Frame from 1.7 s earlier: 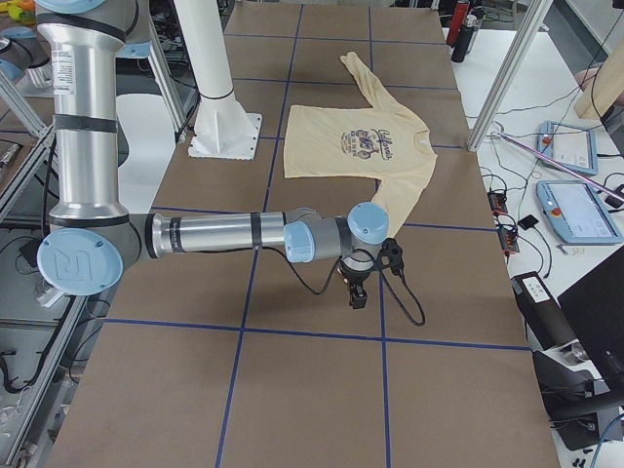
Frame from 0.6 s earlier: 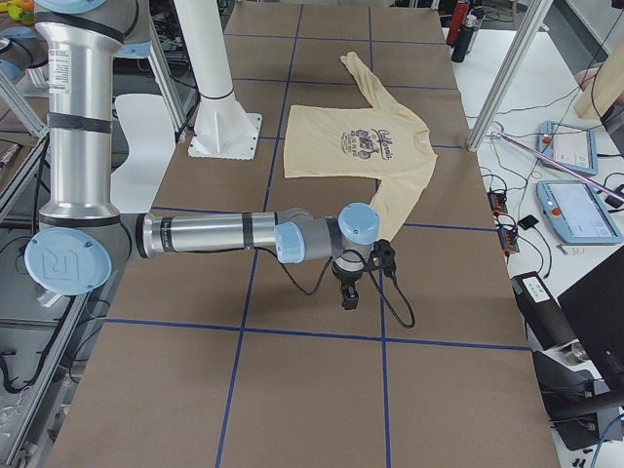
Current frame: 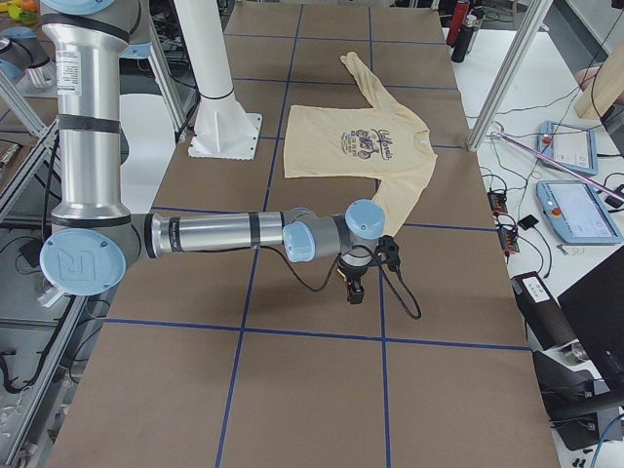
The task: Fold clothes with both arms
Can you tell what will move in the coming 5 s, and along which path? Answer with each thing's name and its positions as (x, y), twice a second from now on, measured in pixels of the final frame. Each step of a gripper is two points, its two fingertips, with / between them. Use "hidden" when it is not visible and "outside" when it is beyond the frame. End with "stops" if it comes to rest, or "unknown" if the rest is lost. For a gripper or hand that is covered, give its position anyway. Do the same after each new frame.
robot's right gripper: (343, 270)/(350, 299) (358, 259)/(361, 287) (367, 258)/(363, 285) (361, 263)/(357, 289) (356, 267)/(352, 290) (353, 277)/(353, 280) (353, 271)/(353, 271) (359, 232)/(359, 232) (378, 172)/(378, 172) (391, 127)/(391, 127) (393, 92)/(393, 92)

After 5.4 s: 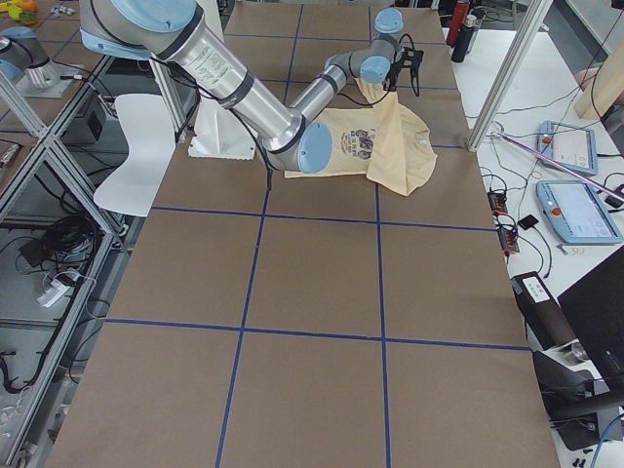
robot's left gripper: outside/(352, 1) outside/(352, 2) outside/(352, 2) outside/(352, 2) outside/(352, 2) (364, 0)/(356, 7) (365, 27)/(359, 32) (358, 45)/(353, 49) (356, 50)/(352, 54) stops
robot's right gripper: (386, 81)/(386, 81) (376, 82)/(376, 82) (373, 82)/(373, 82) (364, 80)/(364, 80) (363, 76)/(364, 86) (366, 71)/(366, 90) (370, 111)/(367, 132) (378, 135)/(372, 157) (378, 143)/(372, 165) stops

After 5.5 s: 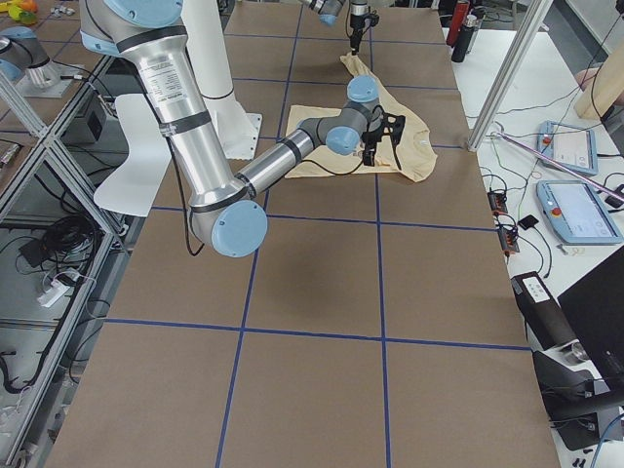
robot's left gripper: (357, 52)/(354, 55) (356, 53)/(353, 55) (355, 53)/(355, 53) (363, 50)/(363, 50) (385, 53)/(385, 53) (393, 69)/(393, 69) (397, 92)/(397, 92) (389, 116)/(389, 116) (385, 130)/(385, 130) (382, 143)/(383, 144) (388, 132)/(392, 134)
robot's right gripper: (378, 143)/(372, 165) (378, 142)/(372, 164) (379, 141)/(372, 163) (383, 144)/(376, 166) (388, 164)/(380, 187) (399, 200)/(393, 224) (407, 220)/(401, 245) (407, 221)/(402, 246) (407, 222)/(402, 246) (407, 221)/(401, 246) (403, 210)/(396, 234)

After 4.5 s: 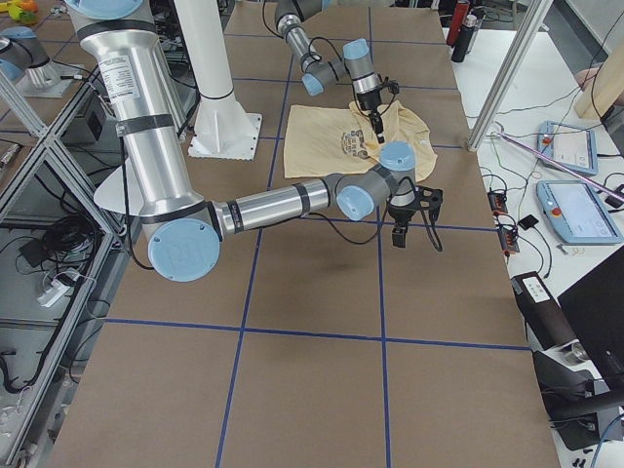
robot's left gripper: (382, 143)/(382, 144) (388, 132)/(392, 135) (374, 101)/(377, 102) (367, 81)/(366, 83) stops
robot's right gripper: (407, 221)/(401, 246) (404, 211)/(396, 234) (374, 168)/(362, 189) (329, 156)/(315, 174) (303, 157)/(287, 173) (298, 163)/(283, 177) (294, 166)/(280, 180) (292, 169)/(279, 182) (290, 170)/(280, 181) (285, 175)/(285, 175) (283, 174)/(283, 174)

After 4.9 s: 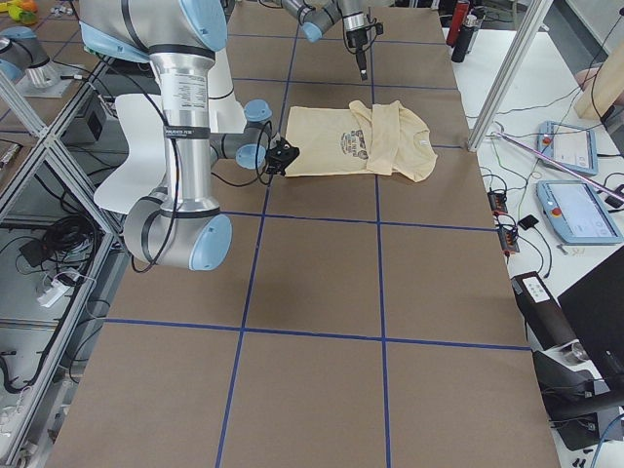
pale yellow long-sleeved shirt: (359, 141) (353, 144) (349, 145) (347, 145) stops
robot's left gripper: (364, 78)/(365, 80) (347, 77)/(350, 80) (307, 93)/(311, 97) (283, 105)/(286, 110) (281, 107)/(284, 112) (281, 108)/(284, 113) (282, 110)/(284, 114) (283, 112)/(283, 112) (284, 109)/(284, 109) (280, 103)/(280, 103) (276, 99)/(276, 99)
robot's right gripper: (283, 174)/(283, 174) (277, 172)/(277, 172) (265, 172)/(265, 172) (262, 170)/(262, 170) (263, 170)/(263, 170) (263, 170)/(263, 170) (263, 170)/(263, 170) (262, 171)/(262, 171) (263, 170)/(263, 170) (261, 169)/(261, 169) (259, 166)/(259, 166)

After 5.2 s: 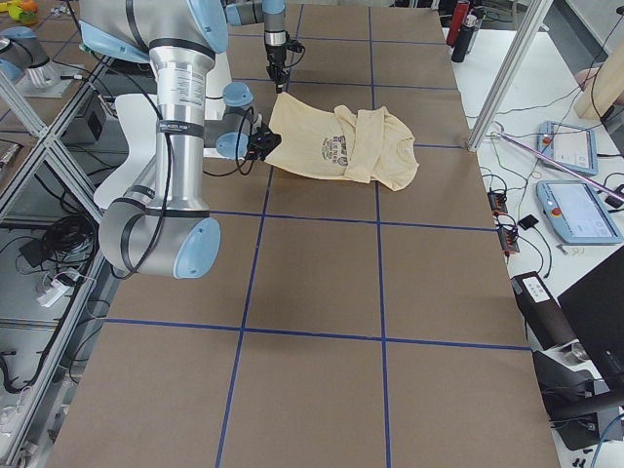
pale yellow long-sleeved shirt: (342, 143) (354, 143) (366, 143) (374, 143) stops
robot's left gripper: (279, 94)/(279, 94) (317, 80)/(317, 80) (355, 79)/(355, 79) (373, 84)/(373, 84) (387, 94)/(387, 94) (392, 98)/(392, 98) (393, 100)/(393, 100) (393, 99)/(396, 100) (396, 94)/(401, 95) stops
robot's right gripper: (262, 160)/(262, 160) (306, 152)/(306, 152) (360, 157)/(360, 157) (396, 160)/(396, 160) (408, 167)/(408, 167) (407, 175)/(407, 175) (405, 178)/(405, 178) (409, 173)/(403, 178) (405, 165)/(393, 176) (370, 165)/(356, 177) (348, 169)/(335, 181)

